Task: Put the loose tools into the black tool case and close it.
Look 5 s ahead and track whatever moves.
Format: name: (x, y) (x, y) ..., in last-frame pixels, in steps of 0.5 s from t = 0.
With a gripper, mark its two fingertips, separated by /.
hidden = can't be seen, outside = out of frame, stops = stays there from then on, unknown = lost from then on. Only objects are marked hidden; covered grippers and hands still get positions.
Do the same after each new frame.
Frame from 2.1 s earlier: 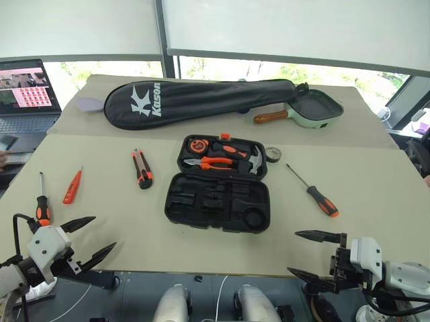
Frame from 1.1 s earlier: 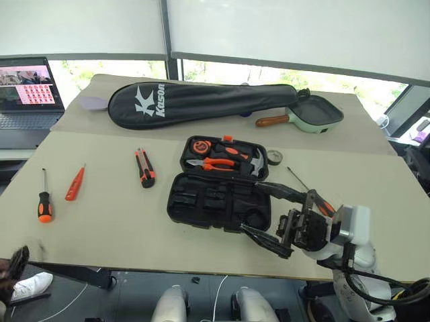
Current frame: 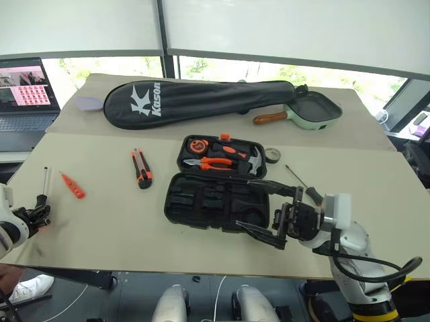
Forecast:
black and orange screwdriver: (42, 200) (81, 140) (211, 182) (210, 180) (211, 182) (211, 181) (212, 182) (210, 182) (208, 182) (208, 182) (205, 183)
black and orange screwdriver: (316, 196) (323, 198) (318, 195) (322, 196) (324, 197) (324, 197) (325, 197) (322, 197) (320, 195) (319, 194) (309, 184)
orange voltage tester pen: (73, 187) (82, 182) (72, 185) (78, 183) (81, 181) (82, 181) (82, 180) (79, 182) (78, 184) (77, 185) (72, 187)
roll of black tape: (272, 155) (280, 157) (273, 154) (278, 154) (280, 155) (280, 155) (281, 155) (278, 154) (276, 154) (275, 154) (271, 153)
left gripper: (35, 209)/(50, 207) (82, 138)/(92, 144) (210, 178)/(210, 184) (212, 177)/(212, 182) (214, 177)/(214, 183) (215, 176)/(215, 182) (215, 173)/(215, 182) (200, 160)/(206, 177) (172, 175)/(179, 206) (172, 185)/(175, 223) (176, 187)/(178, 226)
right gripper: (247, 182)/(235, 222) (280, 176)/(264, 211) (292, 184)/(277, 213) (293, 174)/(279, 202) (289, 175)/(275, 203) (294, 176)/(278, 202) (301, 180)/(283, 203) (332, 187)/(309, 207) (345, 197)/(322, 214) (335, 195)/(320, 208) (316, 184)/(310, 193)

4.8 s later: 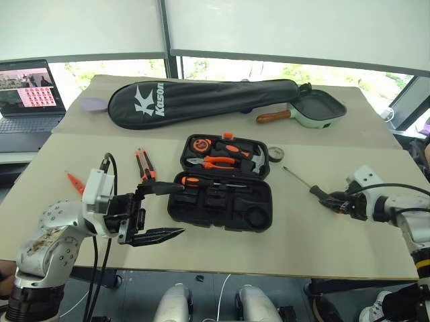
black and orange screwdriver: (208, 182) (200, 183) (210, 181) (207, 181) (206, 181) (206, 181) (204, 182) (204, 183) (206, 183) stops
black and orange screwdriver: (320, 194) (292, 168) (232, 185) (237, 191) (236, 192) (236, 193) (234, 193) (234, 194) stops
orange voltage tester pen: (77, 184) (65, 191) (78, 182) (75, 184) (73, 184) (73, 184) (73, 186) (72, 187) (76, 186) (73, 186) (72, 186)
orange and black utility knife: (146, 168) (136, 172) (146, 166) (143, 166) (142, 167) (142, 167) (141, 169) (141, 169) (143, 169) stops
roll of black tape: (275, 154) (265, 152) (281, 152) (276, 152) (275, 152) (275, 152) (272, 153) (272, 153) (274, 154) stops
left gripper: (185, 187)/(185, 229) (161, 187)/(166, 221) (142, 198)/(154, 227) (143, 195)/(155, 225) (147, 195)/(159, 224) (148, 194)/(161, 222) (136, 198)/(150, 224) (51, 228)/(81, 232) (34, 217)/(63, 206) (52, 197)/(75, 189) (63, 187)/(86, 189)
right gripper: (327, 195)/(319, 201) (301, 168)/(296, 180) (242, 181)/(241, 192) (247, 184)/(247, 195) (251, 179)/(252, 199) (232, 187)/(232, 192) (224, 188)/(224, 192) (271, 186)/(263, 209) (272, 165)/(262, 199) (255, 151)/(246, 188) (242, 144)/(236, 182)

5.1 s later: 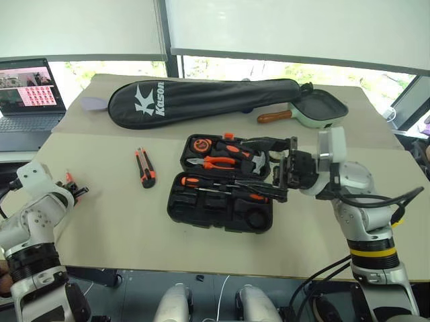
orange voltage tester pen: (71, 186) (115, 190) (170, 193) (202, 194) stops
left gripper: (66, 184)/(88, 189) (110, 187)/(124, 194) (163, 191)/(169, 198) (195, 192)/(196, 200) (196, 190)/(197, 200) (202, 185)/(203, 201) (207, 189)/(201, 200) (205, 192)/(201, 200) (185, 195)/(187, 202) (76, 207)/(104, 216) (106, 174)/(132, 172)
right gripper: (240, 142)/(234, 181) (255, 156)/(250, 193) (274, 170)/(267, 205) (284, 178)/(277, 212) (281, 177)/(275, 212) (278, 178)/(271, 212) (276, 176)/(269, 208) (276, 175)/(268, 207) (277, 175)/(269, 206) (290, 179)/(278, 209) (282, 171)/(271, 201)

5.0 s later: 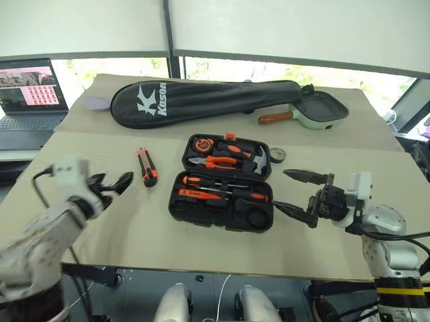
orange and black utility knife: (148, 168) (145, 168) (148, 161) (161, 156) (208, 211) (207, 212) (206, 213) (210, 213) (211, 214) (210, 214) (207, 214)
left gripper: (106, 174)/(132, 172) (138, 174)/(157, 172) (144, 163)/(158, 163) (152, 155)/(164, 165) (200, 203)/(199, 220) (202, 199)/(202, 219) (204, 196)/(205, 217) (207, 203)/(204, 211) (210, 206)/(206, 211) (186, 194)/(189, 205) (152, 168)/(166, 189)
right gripper: (282, 171)/(271, 201) (276, 168)/(265, 198) (275, 170)/(264, 200) (278, 173)/(267, 204) (279, 179)/(270, 211) (279, 176)/(270, 208) (279, 174)/(269, 205) (278, 177)/(268, 206) (280, 177)/(269, 207) (306, 188)/(291, 213) (330, 183)/(310, 202)

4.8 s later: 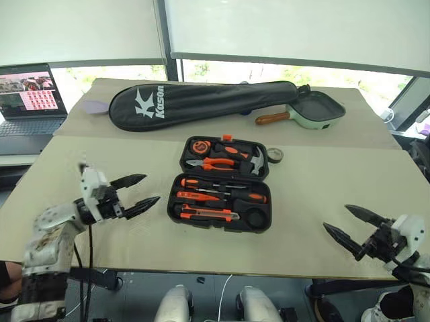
black tool case: (220, 184) (218, 183) (218, 184) (214, 183) (210, 183) (210, 182) (211, 182) (214, 182) (218, 182) (220, 182) (222, 184)
black and orange screwdriver: (207, 184) (204, 184) (205, 183) (201, 183) (196, 184) (196, 184) (197, 184) (200, 183) (203, 182) (207, 182) (209, 183)
black and orange screwdriver: (237, 195) (234, 194) (235, 195) (231, 194) (227, 193) (226, 193) (227, 193) (230, 193) (234, 193) (236, 193) (238, 195)
orange voltage tester pen: (199, 197) (196, 197) (196, 197) (192, 197) (188, 197) (188, 197) (189, 197) (192, 196) (195, 195) (198, 195) (200, 195)
orange and black utility knife: (208, 213) (206, 214) (206, 215) (202, 215) (198, 215) (198, 214) (199, 214) (202, 213) (205, 212) (208, 212) (209, 213)
roll of black tape: (275, 156) (271, 154) (273, 152) (269, 152) (265, 152) (264, 152) (265, 154) (262, 175) (259, 201) (259, 213) (258, 218)
left gripper: (146, 175)/(160, 197) (161, 156)/(176, 178) (175, 156)/(186, 181) (176, 157)/(187, 182) (178, 158)/(189, 182) (176, 162)/(188, 186) (175, 165)/(187, 190) (180, 175)/(188, 203) (187, 192)/(190, 222) (189, 198)/(187, 229) (168, 173)/(171, 187)
right gripper: (345, 205)/(322, 223) (309, 149)/(292, 169) (277, 154)/(269, 176) (270, 153)/(263, 174) (263, 152)/(256, 172) (262, 153)/(256, 167) (262, 156)/(259, 161) (261, 178)/(258, 184) (259, 205)/(257, 212) (261, 216)/(258, 225) (272, 191)/(269, 199)

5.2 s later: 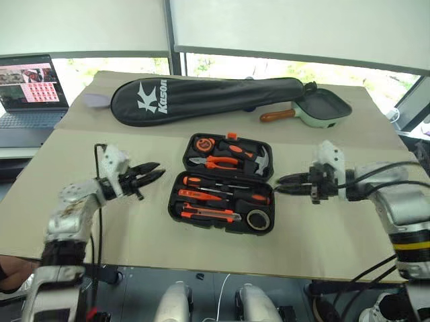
black tool case: (223, 184) (224, 192) (226, 200) (226, 201) (226, 201) (225, 198) (223, 182) (214, 207) (218, 213) (213, 213) (212, 199)
black and orange screwdriver: (210, 183) (209, 191) (209, 200) (209, 201) (209, 201) (208, 200) (206, 195) (199, 195) hidden hidden hidden
black and orange screwdriver: (239, 196) (240, 204) (242, 212) (242, 213) (242, 213) (242, 212) (240, 203) (230, 206) hidden hidden hidden
orange voltage tester pen: (201, 195) (201, 205) (201, 215) (201, 217) (201, 217) (201, 215) (199, 209) (190, 208) hidden hidden hidden
orange and black utility knife: (210, 213) (211, 224) (213, 235) (213, 237) (213, 237) (213, 235) (211, 228) (199, 227) hidden hidden hidden
roll of black tape: (258, 220) (261, 229) (265, 238) (265, 240) (265, 240) (265, 238) (263, 228) (251, 231) hidden hidden hidden
left gripper: (160, 164)/(165, 170) (168, 173)/(172, 178) (176, 183)/(179, 186) (160, 168)/(176, 175) (177, 169)/(182, 175) (184, 169)/(184, 174) (173, 162)/(175, 166) (154, 178)/(164, 183) (138, 183)/(146, 194) (176, 177)/(175, 182) (163, 198)/(163, 204)
right gripper: (276, 180)/(273, 189) (276, 187)/(273, 194) (276, 193)/(273, 199) (274, 180)/(271, 185) (268, 178)/(265, 183) (268, 175)/(265, 181) (272, 164)/(269, 168) (278, 191)/(269, 197) (307, 225)/(302, 238) (253, 255)/(252, 258) (246, 206)/(245, 210)

